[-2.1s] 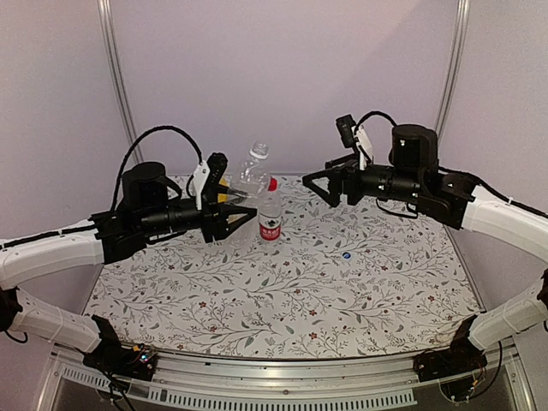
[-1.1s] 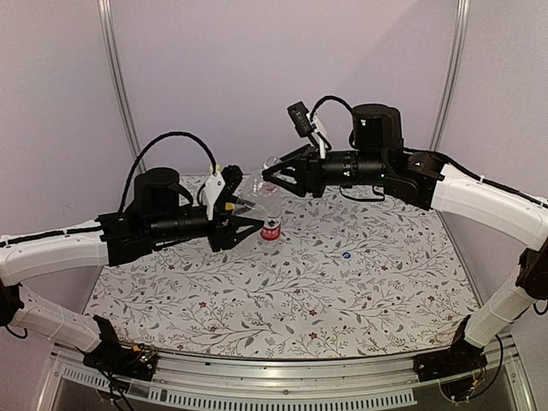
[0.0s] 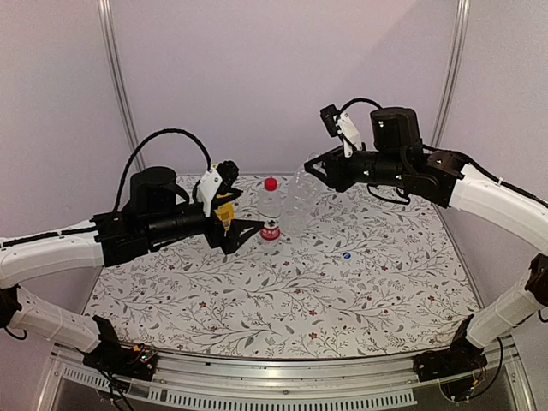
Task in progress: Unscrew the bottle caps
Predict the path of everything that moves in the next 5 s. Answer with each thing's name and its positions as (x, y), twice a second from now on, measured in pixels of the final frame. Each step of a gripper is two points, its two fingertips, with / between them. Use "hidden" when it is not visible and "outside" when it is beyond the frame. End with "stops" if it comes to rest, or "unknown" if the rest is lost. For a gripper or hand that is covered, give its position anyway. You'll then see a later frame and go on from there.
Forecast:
clear unlabeled plastic bottle: (301, 197) (331, 204) (328, 217) stops
robot's left gripper: (241, 194)/(263, 226) (235, 187)/(259, 218) (234, 187)/(258, 217) (234, 187)/(259, 217) (234, 187)/(259, 218) (236, 190)/(260, 221) (247, 178)/(272, 200) (258, 178)/(279, 191) (260, 178)/(277, 189) (263, 178)/(277, 187) (267, 184)/(277, 191)
robot's right gripper: (308, 166)/(316, 162) (333, 177)/(341, 174) (327, 189)/(335, 185) (327, 189)/(335, 185) (322, 193)/(340, 185) (318, 190)/(339, 181) (319, 176)/(340, 167) (320, 175)/(340, 166) (318, 182)/(338, 173) stops

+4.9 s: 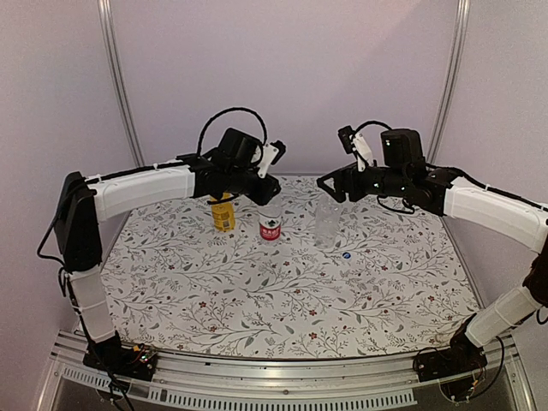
clear bottle with red label: (270, 216) (270, 210) (273, 205) (279, 205) (283, 204) (284, 203) (284, 202) (284, 204) (284, 209) stops
red bottle cap: hidden (269, 175) (259, 166) (249, 159) (250, 158) (250, 158) (250, 158) (249, 158) (250, 163) (249, 166) (249, 169)
robot's left gripper: (266, 183)/(278, 190) (268, 182)/(276, 188) (252, 144)/(259, 149) (255, 164)/(260, 168) (256, 160)/(260, 164) (256, 159)/(260, 163) (257, 159)/(261, 163) (251, 156)/(261, 166) (247, 151)/(252, 165) (254, 160)/(258, 168) (251, 155)/(254, 163)
robot's right gripper: (318, 183)/(338, 174) (318, 183)/(337, 174) (296, 205)/(313, 181) (287, 216)/(294, 183) (280, 222)/(285, 194) (278, 222)/(283, 198) (278, 220)/(281, 205) (278, 222)/(279, 208) (279, 228)/(279, 214) (280, 231)/(280, 218) (280, 231)/(280, 219)

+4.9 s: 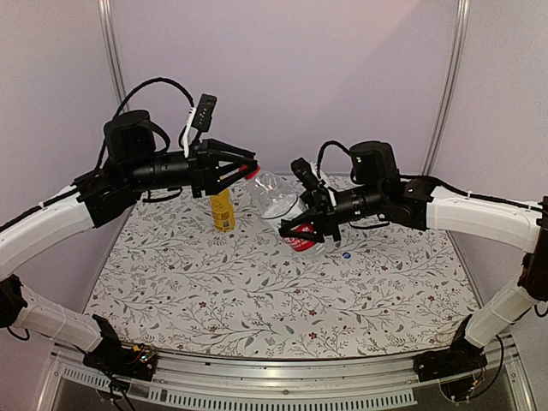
clear bottle with red label: (285, 212) (285, 212) (284, 211) (284, 209) (278, 191) (282, 187) (278, 212) (285, 213) stops
red bottle cap: (249, 169) (249, 168) (249, 166) (248, 165) (245, 149) (250, 147) (242, 171) (253, 165) (254, 158) stops
robot's left gripper: (252, 156)/(255, 164) (252, 154)/(254, 161) (253, 156)/(256, 164) (253, 156)/(255, 161) (245, 145)/(252, 142) (243, 151)/(263, 139) (242, 144)/(249, 157) (250, 150)/(243, 166) (256, 154)/(250, 167) stops
robot's right gripper: (280, 232)/(280, 219) (280, 230)/(279, 218) (280, 230)/(280, 218) (279, 227)/(280, 216) (272, 206)/(280, 196) (278, 202)/(288, 191) (274, 230)/(278, 218) (282, 233)/(280, 222) stops

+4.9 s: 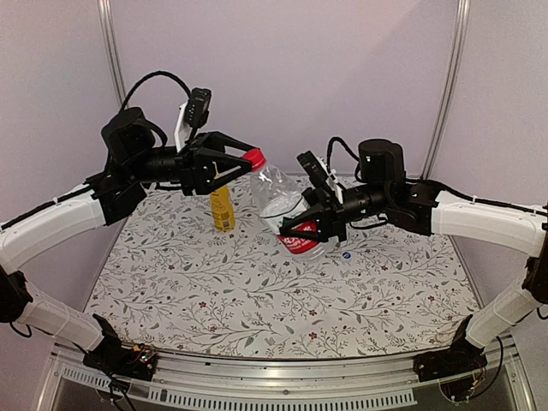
clear bottle with red label: (285, 210) (284, 210) (283, 211) (283, 197) (283, 185) (287, 187) (286, 201) (283, 217) (284, 218) (283, 217) (283, 207)
red bottle cap: (253, 158) (253, 159) (253, 162) (253, 149) (255, 140) (259, 144) (256, 157) (252, 171) (253, 171) (253, 170) (253, 162)
robot's left gripper: (256, 152)/(250, 164) (259, 152)/(253, 165) (259, 151)/(254, 162) (259, 141)/(260, 145) (256, 136)/(264, 134) (249, 138)/(264, 134) (237, 131)/(254, 136) (253, 145)/(248, 166) (259, 154)/(253, 171) (259, 156)/(255, 170) (260, 160)/(256, 170)
robot's right gripper: (281, 230)/(278, 219) (280, 231)/(278, 220) (280, 231)/(277, 220) (277, 213)/(279, 204) (279, 198)/(286, 189) (283, 198)/(290, 191) (282, 214)/(286, 206) (280, 236)/(279, 226) stops

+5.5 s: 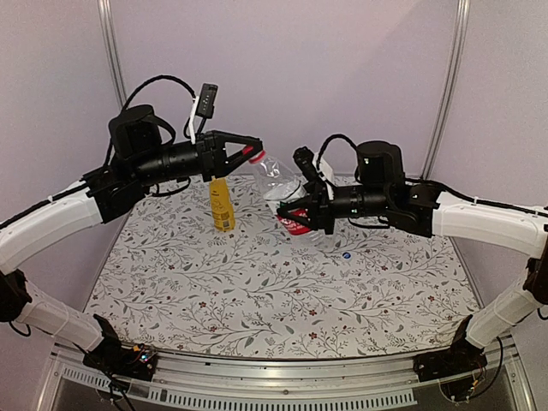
clear bottle with red label: (283, 196) (295, 180) (295, 180) (297, 178) (314, 159) (328, 154) (333, 153) (333, 155) (332, 158) (333, 162) (330, 172)
red bottle cap: (253, 152) (256, 136) (254, 135) (233, 135) (234, 177) (270, 242) (285, 276) (290, 281) stops
robot's left gripper: (258, 144)/(261, 146) (259, 134)/(267, 131) (257, 134)/(265, 131) (236, 128)/(243, 125) (240, 176)/(247, 177) (275, 238)/(282, 243) (288, 275)/(293, 280) (292, 279)/(297, 284) (290, 277)/(297, 285) (287, 274)/(297, 285) (281, 215)/(302, 238)
robot's right gripper: (280, 210)/(283, 201) (292, 188)/(300, 181) (293, 188)/(301, 180) (289, 195)/(296, 186) (309, 170)/(316, 163) (322, 168)/(330, 162) (325, 168)/(333, 163) (325, 171)/(333, 166) (325, 173)/(333, 169) (326, 176)/(333, 171) (323, 187)/(330, 181)

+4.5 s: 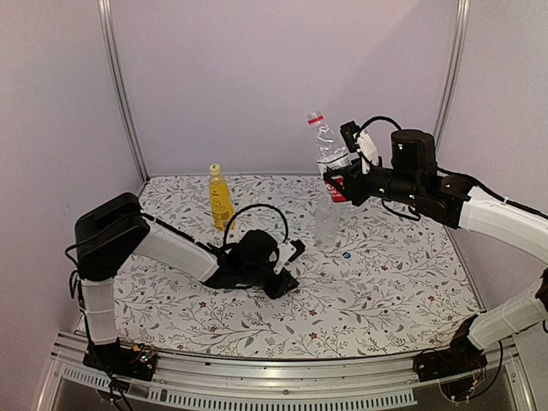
clear bottle with red label: (333, 161) (331, 170) (319, 187) (309, 203) (309, 203) (299, 197) (294, 201) (293, 210) (291, 218) (290, 222) (289, 223)
robot's left gripper: (289, 276)/(297, 285) (283, 224)/(304, 247) (259, 149)/(275, 163) (279, 153)/(288, 162) (287, 160)/(290, 165) (282, 156)/(286, 162) (282, 171)/(289, 177) (288, 184)/(296, 190) (289, 188)/(297, 193) (284, 187)/(302, 199) (278, 181)/(303, 199)
robot's right gripper: (326, 176)/(333, 171) (323, 185)/(330, 180) (312, 205)/(316, 197) (303, 219)/(305, 210) (302, 221)/(305, 210) (299, 231)/(309, 203) (313, 204)/(334, 181) (321, 211)/(343, 190) stops

